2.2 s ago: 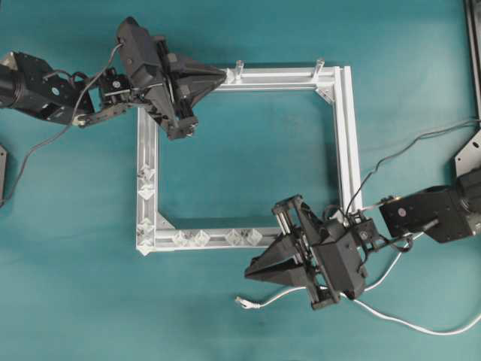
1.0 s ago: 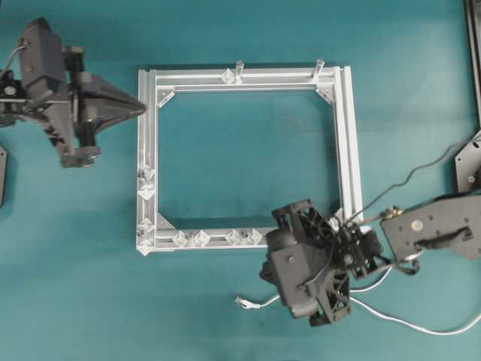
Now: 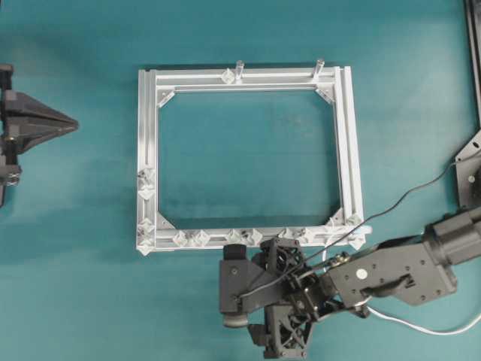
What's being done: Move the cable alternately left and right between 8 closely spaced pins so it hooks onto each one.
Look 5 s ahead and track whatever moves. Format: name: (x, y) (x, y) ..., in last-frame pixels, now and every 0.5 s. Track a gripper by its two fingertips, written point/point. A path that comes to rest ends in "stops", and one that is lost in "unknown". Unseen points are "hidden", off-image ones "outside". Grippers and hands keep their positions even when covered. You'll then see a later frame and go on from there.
white cable: (391, 290) (391, 290) (391, 290) (391, 290) (394, 289) (400, 289) (407, 290) (410, 290) (410, 288) (409, 285) (408, 281)
robot's left gripper: (70, 115)/(71, 124) (57, 120)/(58, 129) stops
robot's right gripper: (240, 334)/(245, 286) (235, 333)/(242, 287) (236, 329)/(243, 288) (238, 313)/(240, 303) (251, 305)/(253, 295) (268, 301)/(273, 293) (305, 281)/(313, 276) (323, 271)/(332, 268) (315, 237)/(324, 236) (315, 224)/(324, 223) (313, 217)/(322, 216)

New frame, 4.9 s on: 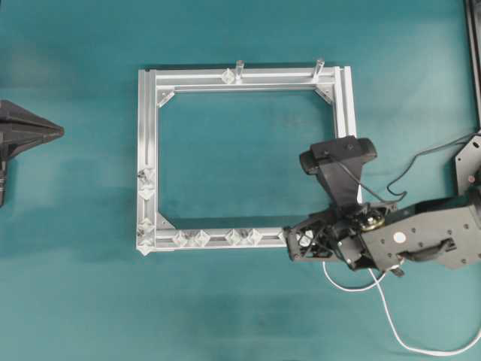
white cable: (409, 284) (406, 272) (400, 268) (395, 265) (393, 266) (392, 272) (392, 274) (392, 274) (392, 274) (386, 272) (379, 270)
robot's right gripper: (314, 222)/(324, 221) (308, 184)/(317, 184) (298, 178)/(307, 178) (265, 173)/(274, 173) (263, 178)/(272, 178) (260, 208)/(269, 208) (263, 225)/(272, 225) (261, 229)/(271, 229) (262, 230)/(271, 230) (262, 254)/(272, 254) (258, 282)/(268, 282)

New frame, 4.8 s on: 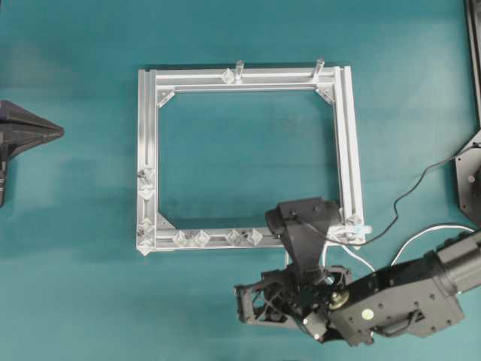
white cable: (380, 271) (376, 268) (371, 266) (370, 265) (372, 264) (374, 263) (374, 263) (373, 261) (368, 257) (363, 253) (357, 253)
robot's right gripper: (261, 279)/(270, 279) (253, 281)/(262, 281) (216, 282)/(225, 281) (208, 269)/(218, 269) (207, 251)/(216, 251) (205, 234)/(214, 234) (206, 232)/(215, 232) (210, 221)/(219, 221) (209, 188)/(218, 188) (209, 171)/(218, 171) (180, 171)/(190, 171)

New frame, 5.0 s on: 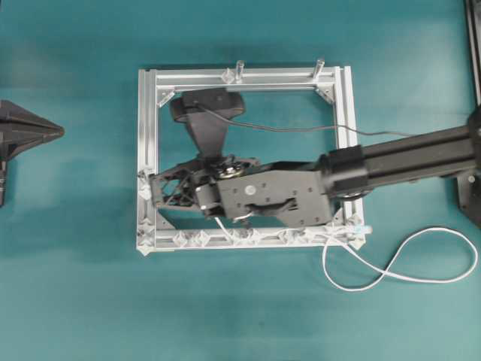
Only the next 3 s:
robot's right gripper: (182, 171)/(192, 171) (162, 169)/(171, 168) (161, 191)/(171, 190) (153, 211)/(163, 210) (150, 223)/(159, 221) (150, 223)/(159, 222) (149, 228)/(159, 226)

